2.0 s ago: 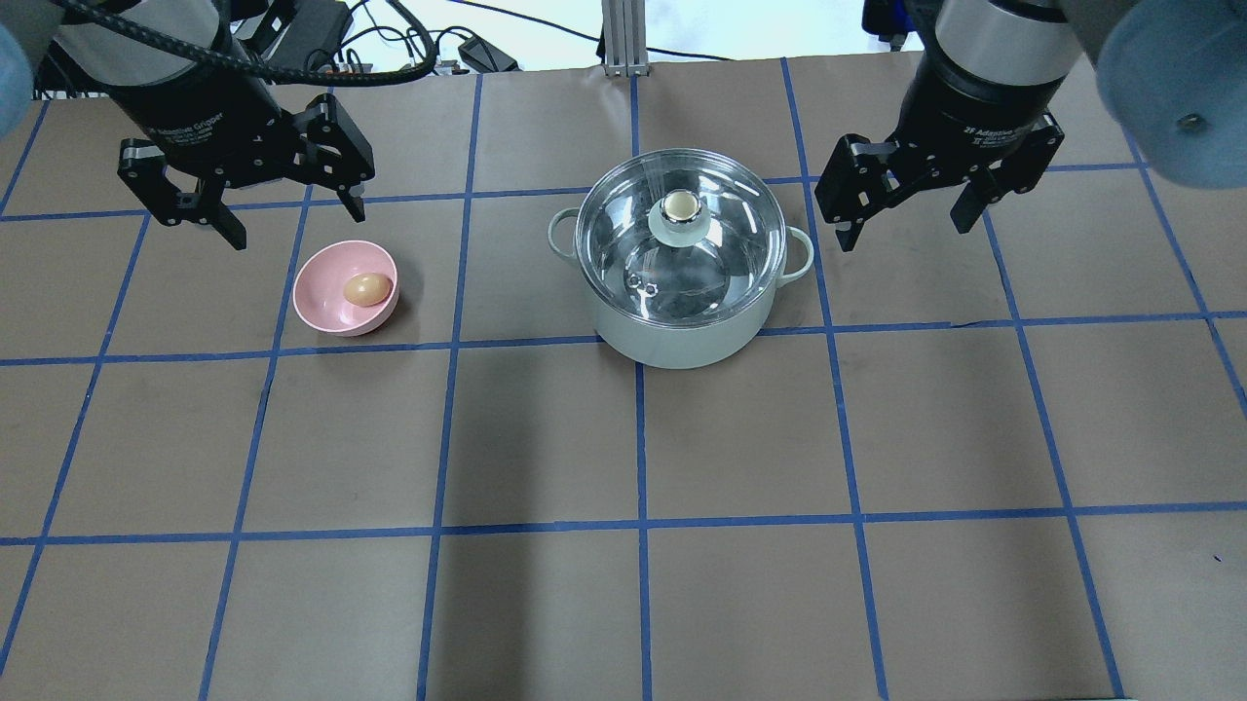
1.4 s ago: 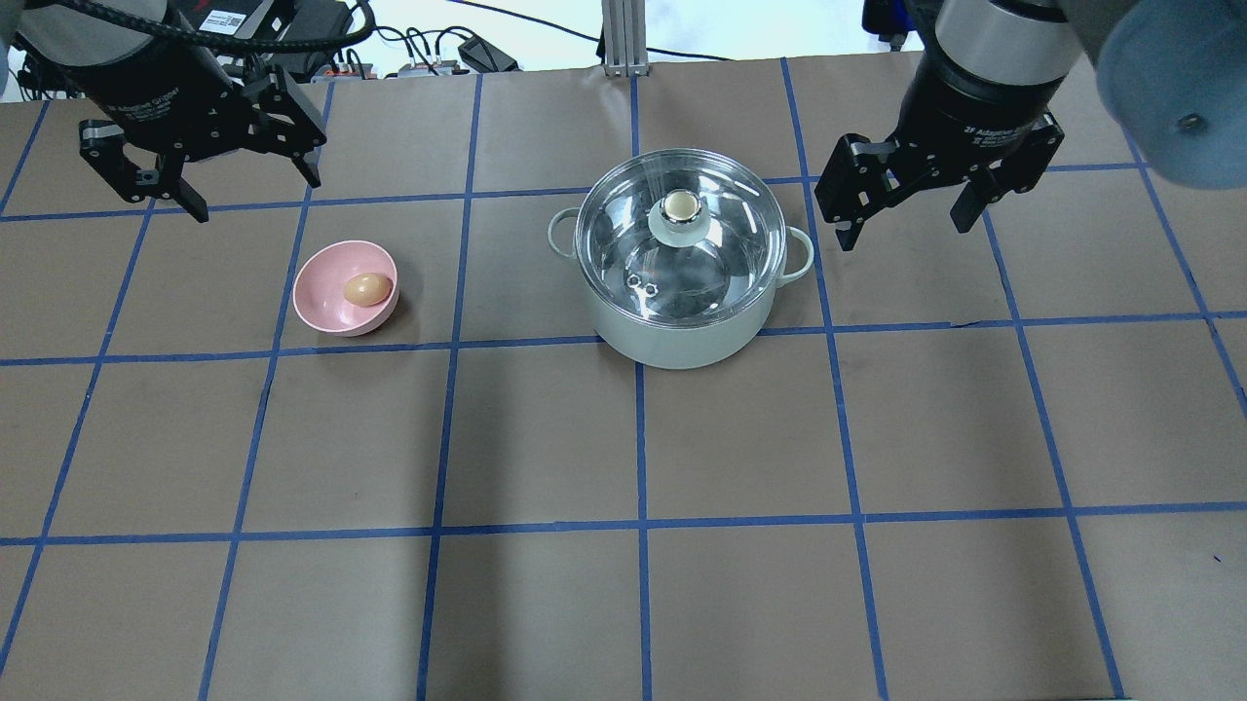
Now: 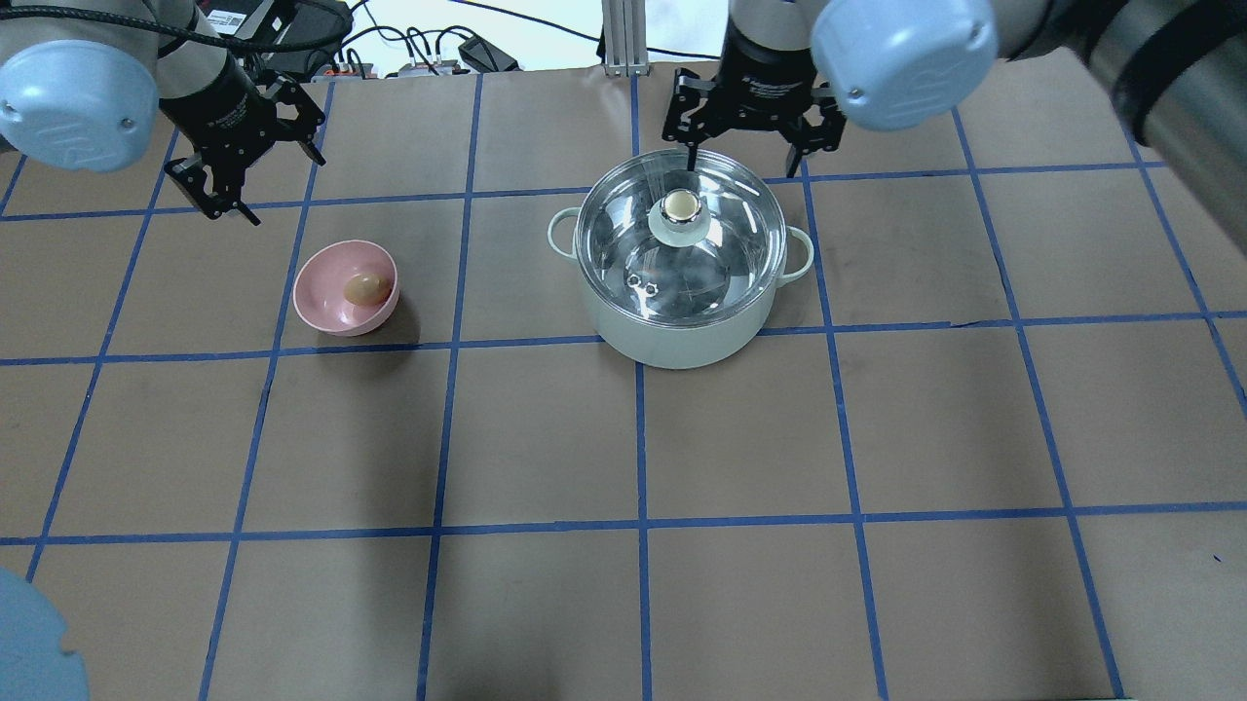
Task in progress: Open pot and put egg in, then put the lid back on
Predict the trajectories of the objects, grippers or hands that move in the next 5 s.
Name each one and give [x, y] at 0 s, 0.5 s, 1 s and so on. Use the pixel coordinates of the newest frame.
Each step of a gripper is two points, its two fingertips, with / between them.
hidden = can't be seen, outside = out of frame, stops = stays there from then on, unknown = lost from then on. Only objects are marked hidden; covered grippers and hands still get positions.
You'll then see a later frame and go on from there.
glass pot lid: [680, 238] [680, 238] [680, 238] [683, 239] [686, 241] [690, 223] [807, 194] [934, 240] [975, 257] stops
robot's left gripper: [257, 219]/[316, 164] [288, 250]/[332, 194] [292, 273]/[334, 220] [283, 282]/[321, 230] [300, 307]/[335, 255] [307, 313]/[343, 262] [313, 312]/[350, 262] [319, 317]/[355, 267] [325, 314]/[361, 265] stops
robot's right gripper: [696, 165]/[787, 173] [652, 173]/[733, 183] [650, 181]/[728, 191] [650, 198]/[721, 208] [668, 213]/[710, 217] [671, 190]/[715, 195] [778, 156]/[831, 160] [931, 200]/[993, 203] [954, 217]/[1017, 219] stops

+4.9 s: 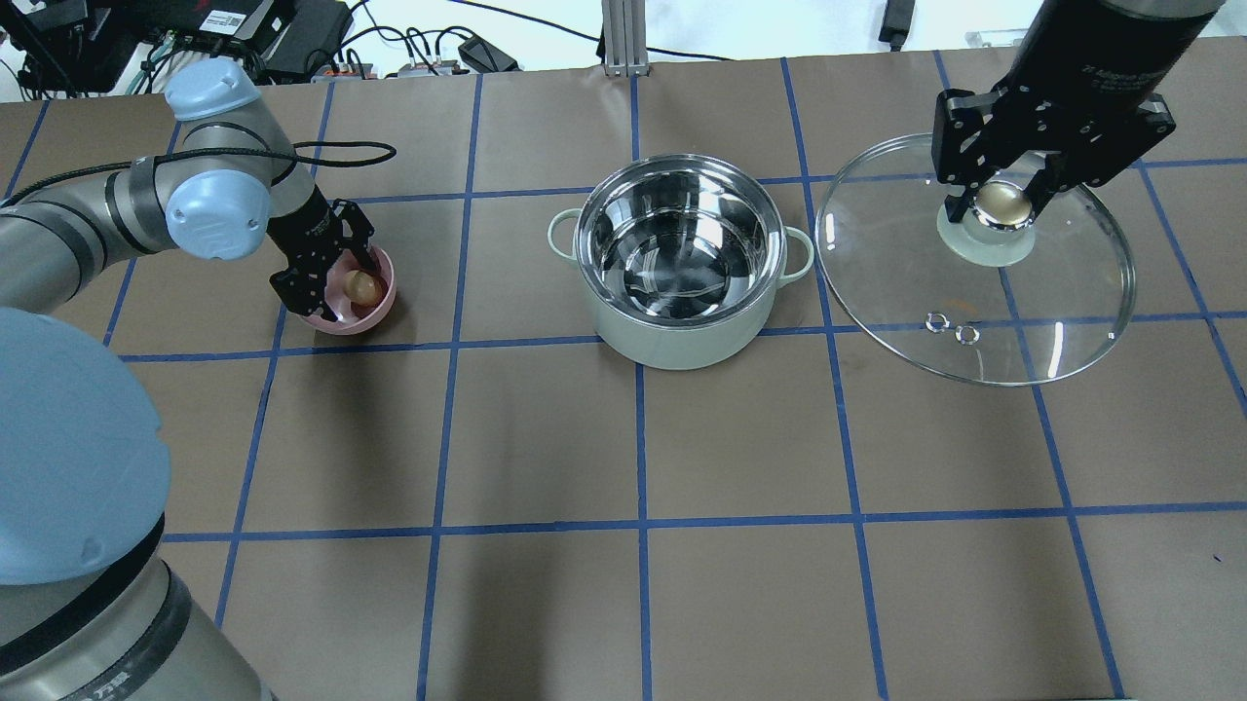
brown egg: [362, 288] [359, 290] [356, 293] [352, 296] [351, 298] [350, 295] [347, 271] [344, 247] [411, 226] [565, 208] [632, 214]
robot's left gripper: [333, 317]/[368, 270] [331, 320]/[367, 273] [330, 322]/[366, 274] [334, 327]/[368, 282] [338, 324]/[367, 285] [344, 317]/[362, 292] [339, 309]/[358, 284] [312, 286]/[335, 259] [400, 230]/[427, 201] [568, 222]/[598, 192] [623, 233]/[652, 207]

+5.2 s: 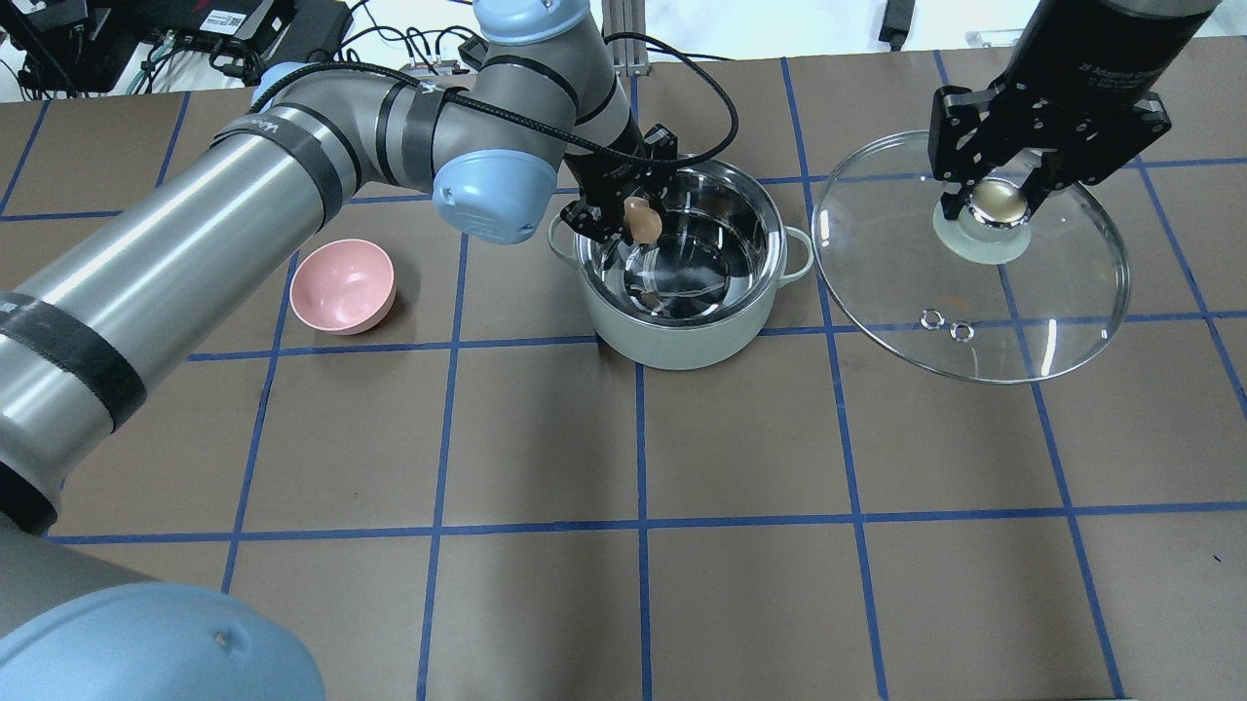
glass pot lid: [970, 257] [972, 257] [957, 245] [888, 238] [798, 232] [709, 227] [683, 232] stops
brown egg: [641, 220] [653, 268] [657, 263] [656, 268] [653, 277] [650, 286] [652, 301] stops
robot's left gripper: [627, 238]/[655, 212] [636, 258]/[670, 225] [620, 243]/[675, 189] [495, 194]/[553, 135] [293, 177]/[374, 125] [193, 189]/[299, 150] [191, 189]/[302, 160] [239, 188]/[347, 166] [249, 183]/[355, 161] stops
robot's right gripper: [949, 213]/[1011, 217] [950, 214]/[1013, 217] [945, 210]/[1007, 214] [843, 171]/[900, 173] [702, 164]/[750, 170] [669, 183]/[712, 188] [664, 201]/[706, 207] [663, 206]/[704, 212] [664, 209]/[705, 214] [663, 211]/[706, 217] [649, 199]/[728, 209]

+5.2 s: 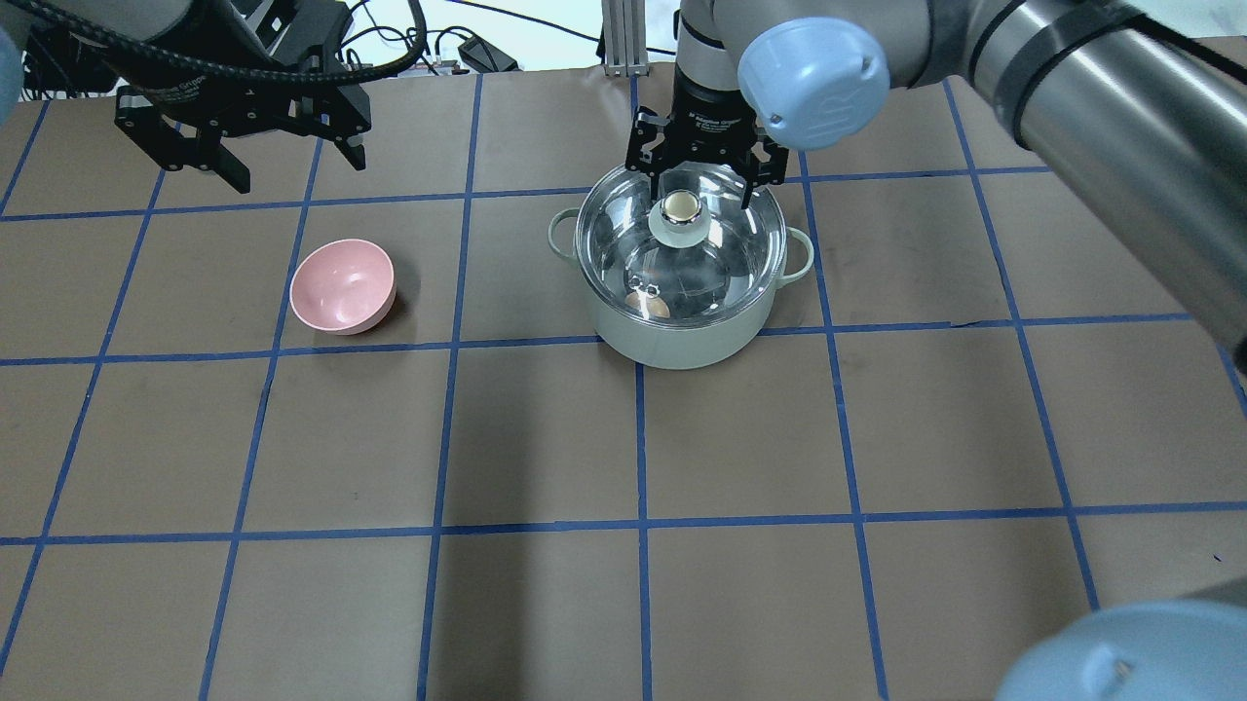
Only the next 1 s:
robot's right gripper: [659, 194]/[741, 204] [778, 219]/[878, 225] [856, 255]/[968, 259]

